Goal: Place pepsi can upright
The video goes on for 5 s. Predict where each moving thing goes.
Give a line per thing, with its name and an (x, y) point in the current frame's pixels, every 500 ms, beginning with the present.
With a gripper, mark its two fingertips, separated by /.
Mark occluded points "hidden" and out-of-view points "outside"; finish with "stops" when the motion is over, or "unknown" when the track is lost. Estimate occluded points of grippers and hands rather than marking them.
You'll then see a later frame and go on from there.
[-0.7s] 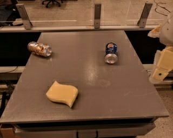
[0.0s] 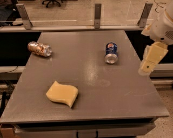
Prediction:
blue Pepsi can: (111, 53) (111, 53) (111, 53) (111, 53) (111, 53) (112, 53) (113, 52) (114, 51) (114, 48) (114, 43) (114, 38)
robot gripper: (142, 74)/(142, 33) (128, 65)/(135, 34) (114, 56)/(128, 36) (102, 49)/(126, 37) (100, 50)/(126, 42) (100, 52)/(124, 45) (102, 50)/(122, 45) (104, 49)/(121, 44) (104, 45)/(118, 39) (104, 39)/(115, 33) (105, 34)/(114, 27)

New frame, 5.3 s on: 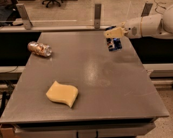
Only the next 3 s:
blue Pepsi can: (113, 39) (111, 42) (111, 45) (112, 48) (113, 50) stops
robot gripper: (105, 35)/(112, 27) (104, 39)/(107, 29) (104, 45)/(105, 30) (106, 48)/(108, 34) (108, 51)/(110, 37) (113, 57)/(115, 37) (125, 62)/(128, 30)

